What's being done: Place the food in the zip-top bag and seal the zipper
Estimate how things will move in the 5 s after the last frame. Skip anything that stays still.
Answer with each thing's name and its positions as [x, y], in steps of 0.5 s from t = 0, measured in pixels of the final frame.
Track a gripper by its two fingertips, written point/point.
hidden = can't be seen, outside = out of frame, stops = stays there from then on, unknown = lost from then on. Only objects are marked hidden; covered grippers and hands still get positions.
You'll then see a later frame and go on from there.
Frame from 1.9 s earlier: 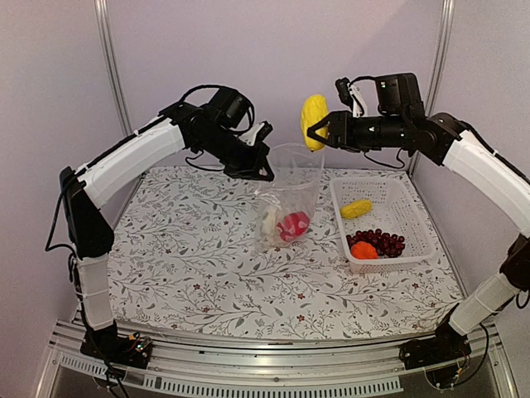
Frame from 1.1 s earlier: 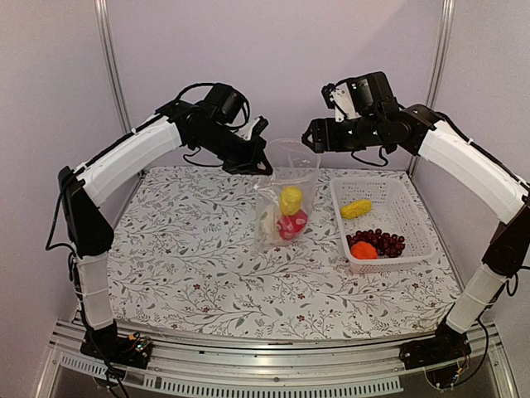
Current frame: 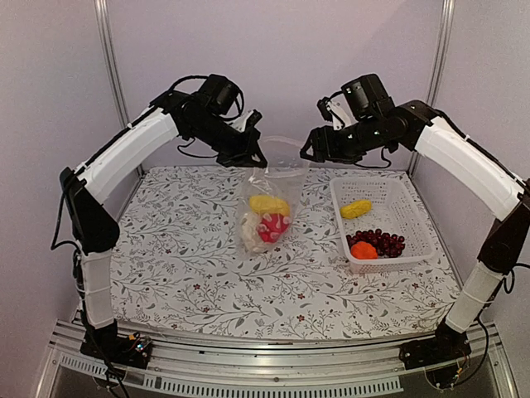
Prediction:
plump yellow toy squash: [269, 206] [270, 209] [268, 208] [276, 203] [279, 207] [281, 208] stops
yellow toy corn cob: [356, 209] [356, 209] [356, 209] [356, 209] [356, 209] [356, 209] [356, 209] [356, 209] [361, 209] [367, 206] [345, 174]
robot's left gripper: [266, 166]/[266, 166] [255, 181]/[260, 181] [252, 175]/[255, 175] [250, 160]/[250, 160] [251, 177]/[251, 177] [260, 172]/[260, 172] [261, 173]/[261, 173] [261, 176]/[261, 176] [259, 177]/[259, 177] [260, 176]/[260, 176] [265, 175]/[265, 175]
robot's right gripper: [303, 155]/[323, 156] [304, 169]/[305, 169] [301, 164]/[301, 164] [299, 155]/[299, 155] [295, 146]/[310, 153] [357, 162]/[371, 172] [365, 182]/[379, 195] [359, 191]/[372, 204] [359, 200]/[370, 213] [365, 198]/[372, 206] [343, 154]/[353, 160]

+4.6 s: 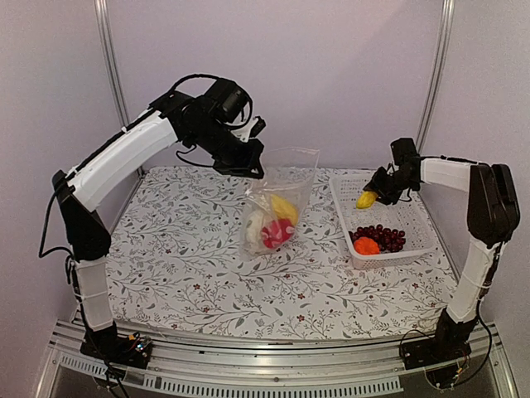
clear zip-top bag: [281, 200] [281, 199] [281, 199] [280, 200] [279, 202] [277, 204] [277, 211] [291, 224] [311, 238] stops
plump yellow toy squash: [284, 209] [284, 209] [284, 209] [283, 209] [282, 209] [282, 210] [285, 214] [296, 221] [307, 229] stops
yellow toy corn cob: [369, 197] [336, 165] [304, 133] [297, 171] [291, 214] [291, 215] [294, 219] [304, 232] [316, 247] stops
red toy fruit: [277, 232] [277, 232] [277, 232] [277, 232] [277, 232] [277, 232] [277, 234] [284, 243] [291, 253] stops
white toy cauliflower: [258, 228] [258, 228] [258, 228] [258, 227] [258, 226] [258, 226] [259, 227] [265, 231] [272, 236] stops
robot's left gripper: [262, 176]/[262, 176] [265, 175]/[265, 175] [266, 174]/[266, 174] [265, 172]/[265, 172] [266, 172]/[266, 172] [268, 174]/[268, 174] [263, 174]/[269, 173] [259, 184]/[266, 183] [266, 179]/[271, 178] [259, 165]/[269, 165] [240, 148]/[250, 146]
robot's right gripper: [365, 189]/[373, 197] [335, 148]/[345, 153] [296, 122]/[309, 121] [289, 136]/[313, 131] [292, 160]/[306, 149] [273, 187]/[284, 169] [273, 194]/[273, 194] [269, 192]/[269, 192] [317, 206]/[326, 195] [352, 256]/[365, 242] [328, 274]/[343, 258]

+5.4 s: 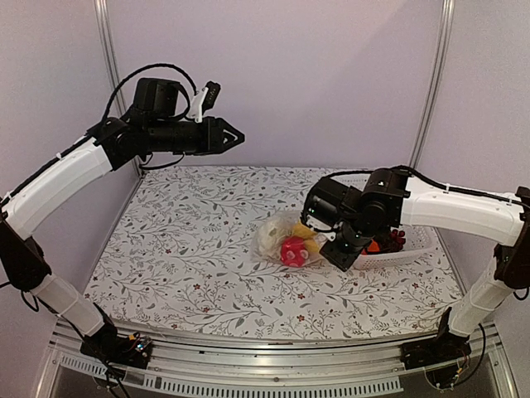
clear zip-top bag: [311, 238] [311, 237] [311, 238] [311, 237] [310, 238] [310, 237] [318, 213] [303, 226] [299, 230] [302, 224] [295, 221]
plump yellow toy squash: [307, 229] [307, 228] [307, 229] [307, 228] [307, 228] hidden [331, 230] [314, 250] [306, 250] [306, 247] [299, 240]
yellow toy corn cob: [315, 246] [314, 245] [314, 248] [316, 247] [315, 247] [314, 247] [331, 239] [317, 258] [310, 260] [310, 257] [303, 252]
red toy fruit: [294, 251] [294, 251] [294, 252] [294, 252] [294, 252] [293, 251] [306, 243] [292, 261] [284, 266] [284, 263] [277, 257]
white toy cauliflower: [272, 236] [273, 236] [273, 236] [273, 236] [273, 236] [273, 236] [290, 236] [282, 253] [274, 256] [274, 254] [268, 247]
robot's left gripper: [235, 140]/[243, 139] [237, 140]/[244, 139] [238, 139]/[247, 138] [316, 179]/[331, 189] [342, 220]/[356, 236] [334, 223]/[335, 224] [296, 171]/[296, 171] [282, 187]/[283, 188] [275, 186]/[284, 192] [274, 176]/[280, 180] [276, 177]/[276, 177]
robot's right gripper: [332, 261]/[344, 244] [326, 244]/[339, 227] [314, 233]/[330, 214] [381, 169]/[405, 174] [384, 179]/[408, 186] [386, 177]/[408, 185] [357, 178]/[379, 180] [321, 185]/[339, 185] [311, 174]/[312, 173] [300, 168]/[301, 167] [303, 166]/[311, 163]

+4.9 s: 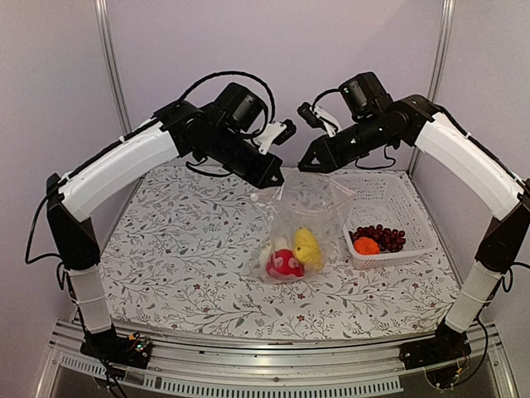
clear zip-top bag: [302, 225] [265, 205] [258, 205] [259, 206] [259, 206] [259, 206] [259, 206] [258, 203] [256, 207] [257, 204] [255, 208]
plump yellow toy squash: [306, 247] [270, 213] [262, 208] stops
yellow toy corn cob: [311, 257] [270, 231] [265, 224] [266, 226] [267, 226] [267, 226] [267, 226] [268, 224] [270, 221] [269, 223] [268, 225]
red toy fruit: [285, 264] [246, 231] [243, 229] [245, 232] stops
white toy cauliflower: [275, 254] [237, 221] stops
orange toy pumpkin: [366, 247] [366, 247] [366, 247] [366, 247] [366, 247] [367, 246] [361, 191] [310, 159] [278, 193] [271, 202] [269, 205]
robot's left gripper: [280, 182]/[280, 182] [255, 166]/[255, 166] [253, 176]/[253, 176] [253, 181]/[253, 181] [254, 181]/[254, 181] [254, 180]/[254, 180] [256, 179]/[256, 179] [257, 173]/[257, 173] [257, 168]/[257, 168] [255, 170]/[255, 170] [252, 173]/[252, 173]
robot's right gripper: [301, 168]/[307, 166] [344, 157]/[357, 159] [352, 218]/[373, 222] [356, 232]/[381, 237] [355, 243]/[381, 248] [358, 243]/[379, 246] [353, 182]/[373, 188] [303, 153]/[320, 158] [268, 170]/[294, 170] [275, 189]/[297, 175] [270, 209]/[279, 190]

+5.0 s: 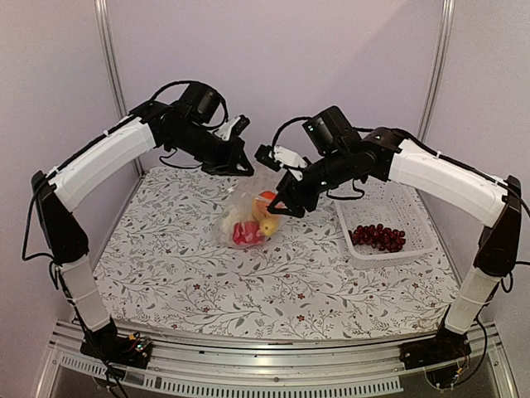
plump yellow toy squash: [262, 211] [264, 215] [265, 218] stops
yellow toy corn cob: [268, 226] [266, 229] [266, 235] stops
orange toy pumpkin: [269, 205] [273, 212] [273, 215] stops
bunch of dark red grapes: [378, 238] [378, 238] [378, 238] [378, 238] [378, 238] [377, 234] [376, 232] [374, 230] [373, 230] [375, 231] [380, 225]
robot's right gripper: [269, 211]/[278, 192] [265, 203]/[265, 203] [259, 210]/[264, 197] [338, 166]/[348, 163] [395, 234]/[410, 237] [384, 240]/[403, 244] [369, 197]/[387, 200] [357, 194]/[368, 195] [350, 222]/[360, 222] [351, 230]/[361, 229] [365, 214]/[365, 214]

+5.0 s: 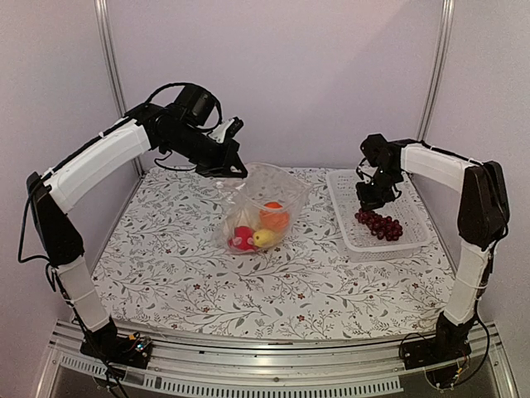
clear zip-top bag: [263, 206] [264, 205] [264, 205] [264, 203] [262, 203] [262, 203] [261, 203] [259, 199] [256, 198] stops
red toy fruit: [243, 238] [243, 238] [244, 238] [244, 237] [243, 234] [243, 234] [243, 234] [240, 233] [236, 232] stops
bunch of dark red grapes: [380, 225] [351, 175] [330, 144] [296, 127] [275, 137] [269, 143] [263, 150] [255, 200] [251, 208] stops
robot's left gripper: [246, 175]/[246, 175] [247, 172]/[247, 172] [250, 170]/[250, 170] [251, 169]/[251, 169] [248, 163]/[248, 163] [247, 163]/[247, 163] [247, 163]/[247, 163] [245, 161]/[245, 161] [241, 162]/[241, 162] stops
robot's right gripper: [366, 209]/[366, 209] [365, 128]/[365, 128] [337, 98]/[337, 98] [289, 90]/[289, 90] [268, 113]/[268, 113] [261, 114]/[261, 114] [256, 117]/[256, 117] [253, 146]/[257, 149] [269, 165]/[280, 165] [281, 178]/[293, 176] [258, 203]/[267, 197]

